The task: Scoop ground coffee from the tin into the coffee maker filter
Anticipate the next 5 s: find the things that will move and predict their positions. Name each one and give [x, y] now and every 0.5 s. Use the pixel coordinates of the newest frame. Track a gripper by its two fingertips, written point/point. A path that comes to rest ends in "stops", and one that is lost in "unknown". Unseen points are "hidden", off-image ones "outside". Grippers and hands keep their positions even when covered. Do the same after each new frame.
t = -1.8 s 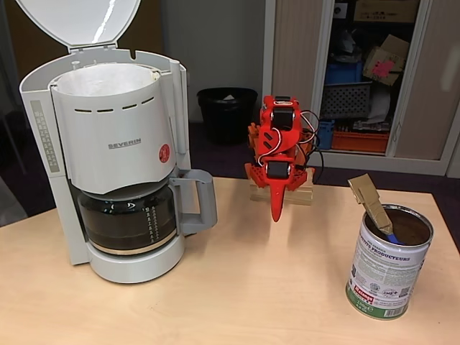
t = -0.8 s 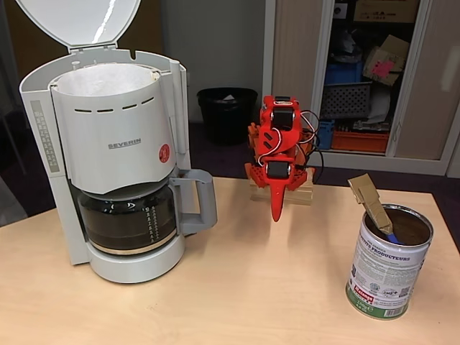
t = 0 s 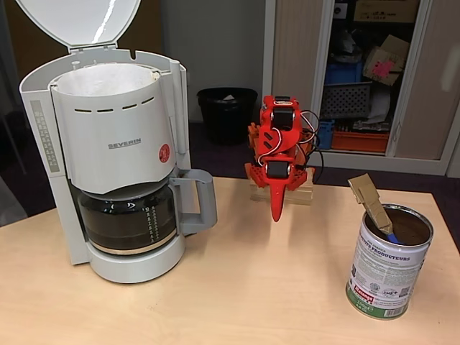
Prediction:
gripper: [277, 220]/[277, 220] [300, 221]/[300, 220] [310, 216]/[314, 208] [329, 198]/[334, 192] [335, 188]/[348, 174] [340, 190]/[355, 177] [349, 194]/[367, 182] [354, 205]/[373, 197] [364, 208]/[383, 201] [370, 213]/[387, 208] [371, 213]/[384, 208]

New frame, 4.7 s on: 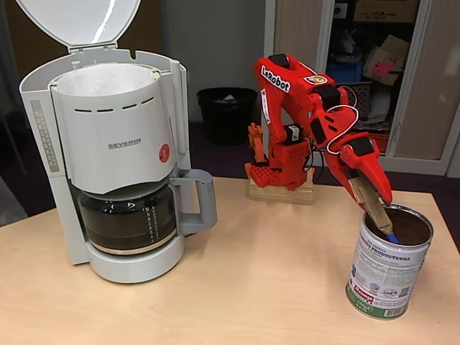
blue scoop with taped handle: [379, 215] [379, 216] [377, 212] [374, 207] [377, 201] [378, 194] [373, 194] [372, 199] [381, 202] [397, 201] [400, 200]
gripper: [371, 213]/[386, 208] [371, 214]/[383, 210] [373, 212]/[375, 212] [367, 204]/[369, 203] [379, 189]/[380, 188] [374, 185]/[375, 185] [363, 180]/[365, 180] [360, 188]/[362, 188] [375, 194]/[377, 194] [397, 195]/[399, 195] [401, 192]/[403, 192]

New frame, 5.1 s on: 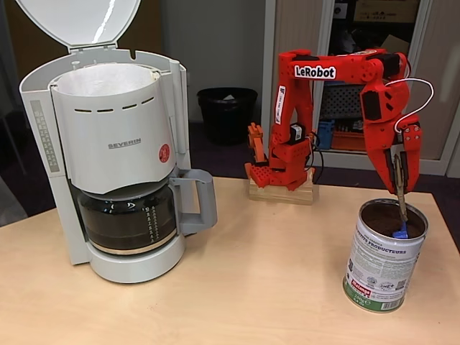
blue scoop with taped handle: [401, 200] [405, 201] [390, 193] [379, 192] [370, 187] [375, 188] [385, 183] [383, 189] [385, 184] [384, 190] [384, 188]
gripper: [403, 192]/[405, 191] [409, 192]/[410, 192] [390, 182]/[391, 181] [375, 182]/[376, 181] [367, 176]/[367, 176] [370, 178]/[372, 177] [378, 173]/[379, 172] [375, 179]/[376, 178] [376, 174]/[377, 174] [377, 180]/[379, 179] [373, 179]/[375, 179]

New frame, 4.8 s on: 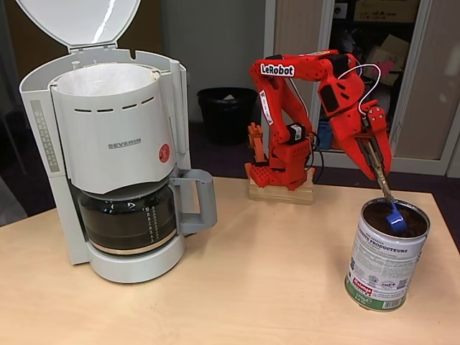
blue scoop with taped handle: [385, 188] [382, 189] [381, 190] [384, 184] [385, 178] [390, 160] [396, 134] [370, 100] [335, 70] [296, 52] [241, 41]
gripper: [377, 179]/[378, 178] [373, 176]/[375, 176] [373, 181]/[375, 181] [371, 181]/[373, 181] [378, 167]/[379, 167] [380, 151]/[381, 151] [395, 124]/[396, 123] [363, 97]/[363, 96] [337, 55]/[337, 54] [298, 56]/[298, 54] [230, 43]/[230, 41]

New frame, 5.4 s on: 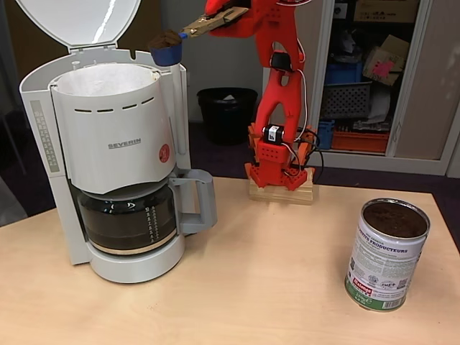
blue scoop with taped handle: [197, 32] [178, 28] [160, 24] [150, 30] [149, 33] [151, 37] [154, 44] [161, 47] [152, 46] [148, 38] [148, 37]
gripper: [209, 24]/[209, 22] [190, 8]/[190, 6] [176, 16]/[175, 15] [165, 22]/[164, 21] [166, 27]/[165, 26] [164, 25]/[163, 25] [172, 32]/[171, 32] [176, 39]/[176, 39] [169, 29]/[168, 30] [164, 23]/[164, 24] [165, 19]/[164, 20]

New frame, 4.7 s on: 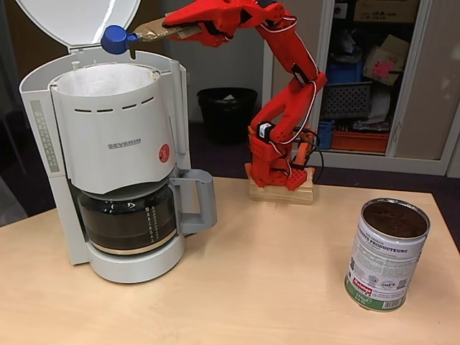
blue scoop with taped handle: [147, 34] [149, 39] [200, 21] [279, 58] [318, 108] [347, 145] [369, 164] [377, 185] [385, 206] [387, 212] [387, 212]
gripper: [164, 15]/[163, 16] [164, 28]/[164, 28] [202, 16]/[201, 15] [288, 57]/[287, 56] [320, 117]/[319, 116] [346, 141]/[346, 140] [365, 158]/[365, 158] [374, 172]/[374, 172] [383, 197]/[384, 197] [385, 211]/[388, 210] [385, 209]/[394, 207]

